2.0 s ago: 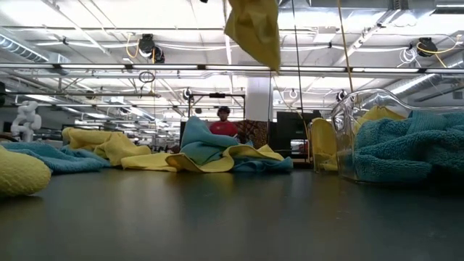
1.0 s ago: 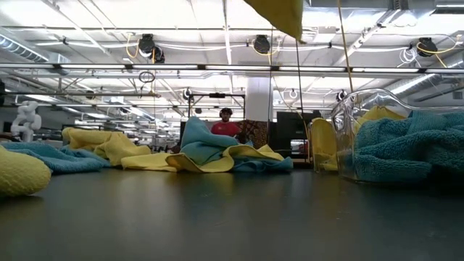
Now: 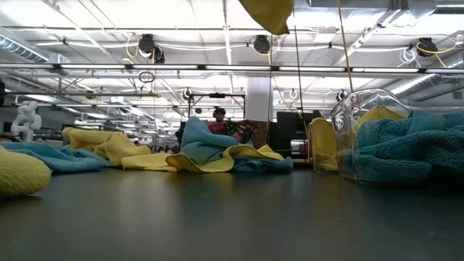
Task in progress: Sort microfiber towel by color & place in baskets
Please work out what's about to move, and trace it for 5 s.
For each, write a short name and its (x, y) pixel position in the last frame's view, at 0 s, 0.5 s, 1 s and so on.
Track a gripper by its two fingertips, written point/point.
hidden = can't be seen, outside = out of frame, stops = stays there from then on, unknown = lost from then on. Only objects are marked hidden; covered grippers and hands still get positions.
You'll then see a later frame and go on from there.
yellow microfiber towel: (269, 5) (278, 9) (325, 28) (343, 54) (362, 80) (377, 103) (374, 112) (372, 121) (370, 127) (372, 124) (373, 123)
robot's left gripper: outside outside outside outside outside outside outside outside outside outside (247, 6)/outside
robot's right gripper: outside outside (319, 6)/(319, 7) (343, 36)/(343, 36) (371, 60)/(371, 60) (370, 108)/(370, 108) (365, 142)/(365, 142) (366, 163)/(366, 163) (366, 156)/(368, 156) (364, 128)/(371, 131) (363, 101)/(371, 109)

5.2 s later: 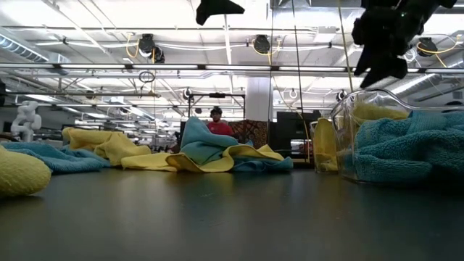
robot's left gripper: (245, 12)/outside (244, 14)/outside (244, 14)/outside (247, 6)/outside (248, 4)/outside (247, 5)/outside (244, 9)/outside (239, 5)/outside (240, 9)/outside (234, 15)/outside (230, 25)/(242, 8)
robot's right gripper: (357, 85)/(363, 96) (335, 23)/(333, 47) outside/(322, 3) outside outside outside outside/(298, 15) outside/(333, 22) (352, 32)/(335, 57) (359, 54)/(341, 72) (354, 67)/(337, 84)

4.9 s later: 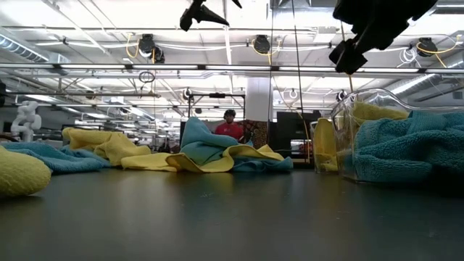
blue microfiber towel: (209, 142) (209, 142) (209, 142) (209, 142) (209, 142) (209, 142) (209, 142) (211, 146) (228, 121) (254, 60) (267, 22)
robot's left gripper: (230, 24)/(242, 7) (226, 30)/(239, 15) (215, 50)/(226, 40) (200, 61)/(205, 52) (174, 73)/(174, 64) (155, 91)/(154, 83) (192, 110)/(199, 110) (209, 154)/(218, 154) (227, 120)/(228, 120) (232, 36)/(232, 35) outside
robot's right gripper: (355, 64)/(338, 80) (346, 81)/(330, 96) (316, 61)/(306, 79) (283, 25)/(277, 48) (276, 16)/(269, 42) (273, 41)/(269, 64) (275, 53)/(274, 75) (285, 58)/(283, 81) (291, 62)/(288, 81) (287, 14)/(288, 33) outside/(293, 22)

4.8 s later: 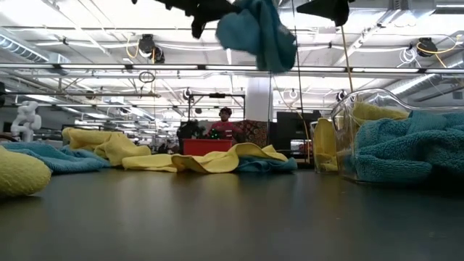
blue microfiber towel: (260, 33) (275, 13) (281, 19) (289, 12) (349, 10) (385, 68) (413, 112) (413, 101) (413, 89) (413, 84) (413, 89)
robot's left gripper: (241, 13)/(241, 13) outside outside outside (264, 5)/outside (251, 35)/(248, 7) (228, 62)/(224, 36) (220, 65)/(214, 39) (205, 62)/(194, 30) (203, 60)/(192, 26) (197, 63)/(184, 30)
robot's right gripper: outside/(297, 18) outside/(281, 16) outside/(268, 25) (272, 8)/(273, 15) (336, 9)/(336, 11) (423, 72)/(422, 74) (435, 150)/(434, 151) (433, 179)/(431, 180) (427, 124)/(420, 138) (422, 79)/(413, 98) (426, 78)/(415, 99)

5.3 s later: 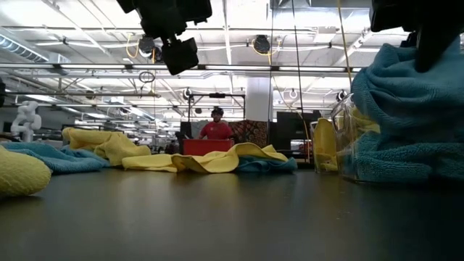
blue microfiber towel: (413, 91) (416, 108) (420, 127) (416, 115) stops
yellow microfiber towel: (13, 173) (13, 173) (13, 173) (13, 173) (13, 173) (11, 173) (67, 135) (162, 72) (248, 28) (286, 17) (276, 13)
robot's left gripper: (190, 66)/(178, 33) (158, 50)/(136, 6) (105, 8)/outside outside outside outside outside outside outside outside outside
robot's right gripper: (423, 86)/(419, 94) (431, 138)/(431, 139) (439, 164)/(437, 165) (430, 98)/(411, 116) (418, 32)/(394, 69) (421, 14)/(396, 57) (424, 12)/(398, 56) outside/(391, 41) outside outside/(302, 3) outside

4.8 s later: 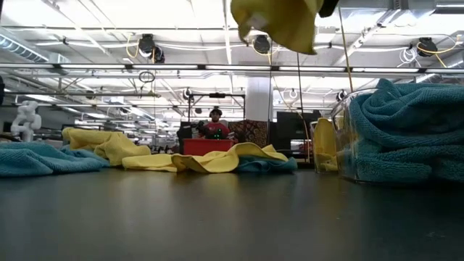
yellow microfiber towel: (278, 12) (274, 16) (302, 33) (328, 68) (355, 103) (350, 125) (347, 137) (349, 134) stops
robot's left gripper: outside outside outside (267, 19)/outside (263, 26)/(268, 1) (260, 30)/(265, 5) (259, 31)/(263, 6) (249, 48)/(254, 29) (233, 77)/(238, 67) (206, 146)/(211, 144) (192, 181)/(195, 182)
robot's right gripper: outside outside (299, 26)/(299, 26) (329, 70)/(329, 70) (369, 110)/(369, 110) (360, 146)/(360, 146) (362, 167)/(362, 166) (363, 143)/(370, 143) (354, 102)/(365, 111) (342, 53)/(349, 70) (343, 36)/(347, 56)

